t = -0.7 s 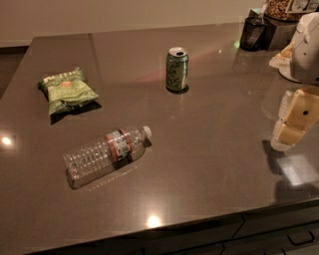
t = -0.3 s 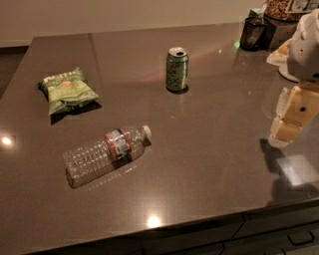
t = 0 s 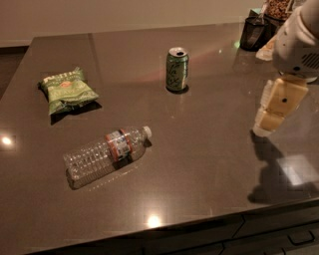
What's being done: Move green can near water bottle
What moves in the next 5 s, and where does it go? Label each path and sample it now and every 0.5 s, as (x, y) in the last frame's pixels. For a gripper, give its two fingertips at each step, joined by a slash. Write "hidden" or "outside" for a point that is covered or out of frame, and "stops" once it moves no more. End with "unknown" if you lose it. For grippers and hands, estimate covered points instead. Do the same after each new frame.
green can: (177, 70) (177, 70) (177, 70) (177, 70) (177, 70) (177, 70) (175, 70) (171, 71) (162, 75) (147, 91) (137, 100)
robot gripper: (260, 131)/(259, 55) (233, 115)/(242, 49) (211, 101)/(228, 45) (192, 89)/(216, 42) (177, 80)/(203, 40) (170, 77)/(194, 42) (167, 74)/(184, 51) (164, 75)/(174, 60) (157, 80)/(165, 65) (143, 97)/(151, 80) (134, 106)/(141, 88)

